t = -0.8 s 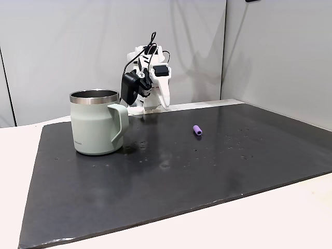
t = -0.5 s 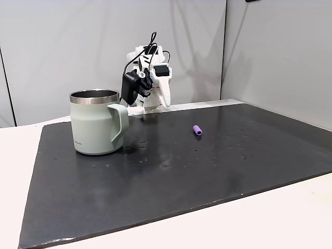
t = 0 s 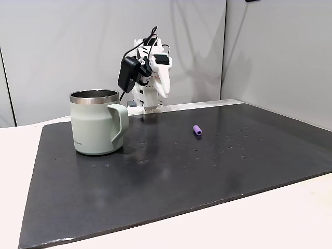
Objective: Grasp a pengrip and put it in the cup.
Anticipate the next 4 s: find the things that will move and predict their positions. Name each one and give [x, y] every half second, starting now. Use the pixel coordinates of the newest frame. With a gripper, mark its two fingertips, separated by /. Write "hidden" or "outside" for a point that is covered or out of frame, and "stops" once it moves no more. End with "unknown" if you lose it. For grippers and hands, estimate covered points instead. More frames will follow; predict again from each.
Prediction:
purple pen grip: [197, 130] [197, 130] [197, 130] [197, 130] [197, 130] [197, 130] [190, 117] [152, 84] [107, 77]
white robot gripper: [165, 98]/[168, 93] [173, 91]/[177, 88] [180, 104]/[191, 103] [187, 117]/[205, 117] [190, 127]/[208, 129] [191, 131]/[204, 132] [187, 118]/[195, 120] [149, 84]/[156, 86] [106, 76]/[110, 79]

